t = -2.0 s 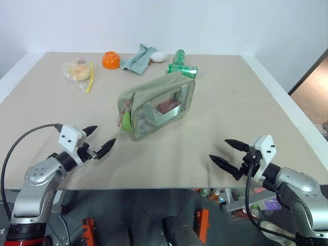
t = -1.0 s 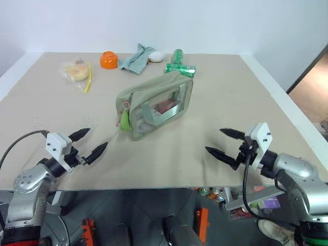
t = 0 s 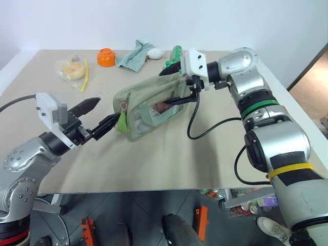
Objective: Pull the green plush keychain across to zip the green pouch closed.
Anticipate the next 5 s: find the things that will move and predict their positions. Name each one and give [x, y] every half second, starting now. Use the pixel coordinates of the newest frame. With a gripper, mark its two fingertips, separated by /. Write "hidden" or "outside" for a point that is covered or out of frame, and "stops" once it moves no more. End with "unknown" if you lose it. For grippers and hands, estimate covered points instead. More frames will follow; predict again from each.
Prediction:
green zip pouch with clear window: [152, 106] [151, 105] [154, 106] [172, 107] [186, 114] [188, 119] [190, 122] [187, 121] [187, 121] [184, 120] [183, 120]
green plush keychain: [122, 120] [122, 119] [122, 119] [133, 115] [142, 122] [138, 121] [140, 125] [136, 126] [136, 126] [135, 116] [135, 117]
left gripper: [101, 98]/[121, 113] [109, 95]/[129, 109] [110, 99]/[129, 112] [113, 98]/[130, 111] [119, 98]/[135, 111] [126, 98]/[140, 114] [130, 97]/[143, 115] [133, 93]/[147, 111] [134, 94]/[147, 112] [117, 105]/[133, 116] [124, 111]/[138, 113]
right gripper: [159, 75]/[163, 103] [161, 88]/[160, 93] [165, 89]/[163, 95] [180, 93]/[178, 100] [193, 105]/[190, 111] [192, 92]/[186, 104] [200, 67]/[188, 91] [243, 106]/[228, 122] [232, 109]/[221, 121] [225, 111]/[221, 116] [225, 111]/[220, 116]

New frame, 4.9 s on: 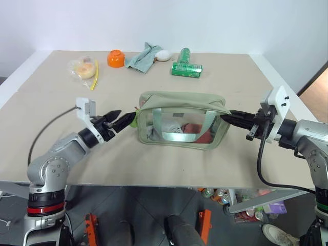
green plush keychain: [135, 118] [135, 115] [134, 114] [133, 93] [166, 86] [171, 84] [166, 82] [163, 80] [162, 83] [161, 86] [159, 88]
left gripper: [122, 110]/[136, 113] [130, 112]/[142, 114] [132, 111]/[136, 113] [129, 91]/[131, 92] [161, 83]/[165, 86] [165, 84]/[172, 96] [160, 87]/[170, 108] [149, 84]/[162, 107] [143, 88]/[157, 107] [137, 91]/[152, 106] [141, 96]/[153, 108]

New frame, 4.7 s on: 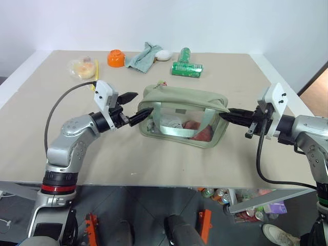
green plush keychain: [161, 86] [159, 89] [156, 91] [153, 94] [148, 95] [148, 96] [147, 97] [146, 98] stops
left gripper: [138, 93]/[154, 108] [142, 98]/[153, 108] [146, 102]/[152, 109] [148, 107]/[152, 111] [147, 110]/[151, 113] stops
right gripper: [223, 109]/[219, 114] [224, 108]/[220, 113] [225, 107]/[220, 113] [221, 99]/[213, 110] [184, 49]/[171, 72] [150, 68]/[137, 85] [159, 72]/[146, 86] [165, 75]/[152, 89] [163, 76]/[151, 92] [162, 77]/[151, 95] [162, 77]/[152, 95]

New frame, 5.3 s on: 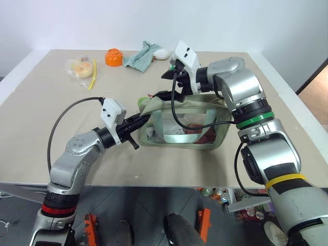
green zip pouch with clear window: [184, 122] [183, 122] [184, 122] [184, 125] [182, 124] [182, 123] [182, 124] [182, 124] [182, 122] [182, 115] [181, 113]
green plush keychain: [145, 101] [143, 103] [145, 100] [145, 105] [142, 104] [143, 102] [144, 103] [144, 104] [147, 92] [154, 68] [188, 72]
left gripper: [147, 112]/[151, 115] [147, 112]/[151, 115] [147, 112]/[151, 115] [149, 112]/[153, 114] [149, 112]/[153, 114] [149, 112]/[153, 114] [149, 112]/[153, 114] [149, 112]/[153, 115] [148, 110]/[152, 113] [145, 106]/[148, 109] [145, 105]/[149, 107]
right gripper: [161, 77]/[152, 97] [156, 76]/[147, 97] [167, 72]/[158, 92] [156, 83]/[154, 101] [149, 92]/[150, 99] [149, 93]/[150, 96] [150, 94]/[152, 98] [151, 97]/[155, 101] [156, 88]/[157, 91] [165, 66]/[163, 73] [196, 73]/[195, 79]

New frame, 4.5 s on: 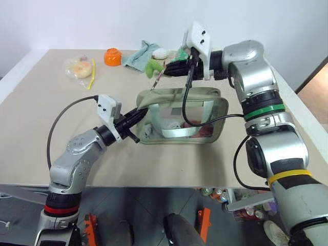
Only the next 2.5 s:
green zip pouch with clear window: [182, 115] [181, 113] [180, 110] [181, 110] [178, 112] [175, 113]
green plush keychain: [154, 68] [188, 72] [222, 75] [237, 90] [227, 107] [216, 125]
left gripper: [145, 106]/[148, 109] [145, 105]/[149, 107] [145, 103]/[149, 105] [144, 101]/[150, 105] [137, 99]/[147, 107] [130, 96]/[144, 108]
right gripper: [165, 66]/[163, 73] [196, 73]/[195, 79] [227, 81]/[227, 84] [245, 91]/[241, 95] [246, 98]/[236, 103] [248, 104]/[230, 112]

